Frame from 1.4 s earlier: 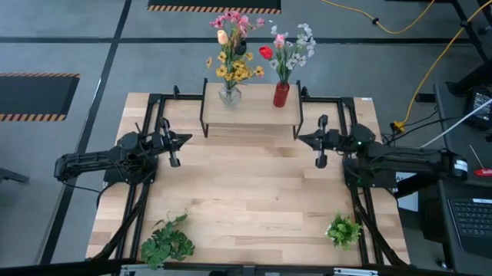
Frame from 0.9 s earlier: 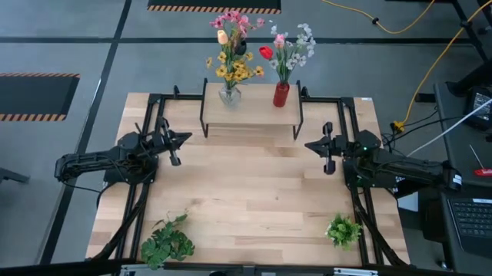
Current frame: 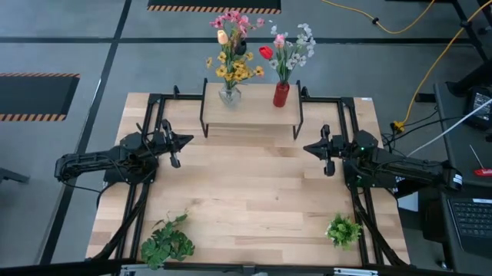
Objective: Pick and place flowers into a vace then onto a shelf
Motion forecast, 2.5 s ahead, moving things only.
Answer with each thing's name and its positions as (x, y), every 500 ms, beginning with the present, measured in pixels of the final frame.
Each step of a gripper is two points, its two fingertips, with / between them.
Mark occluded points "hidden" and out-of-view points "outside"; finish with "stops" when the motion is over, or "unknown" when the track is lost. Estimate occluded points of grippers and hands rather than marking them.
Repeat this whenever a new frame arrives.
robot's right gripper: (304, 149)/(304, 148) (304, 149)/(304, 148) (310, 168)/(310, 167) stops

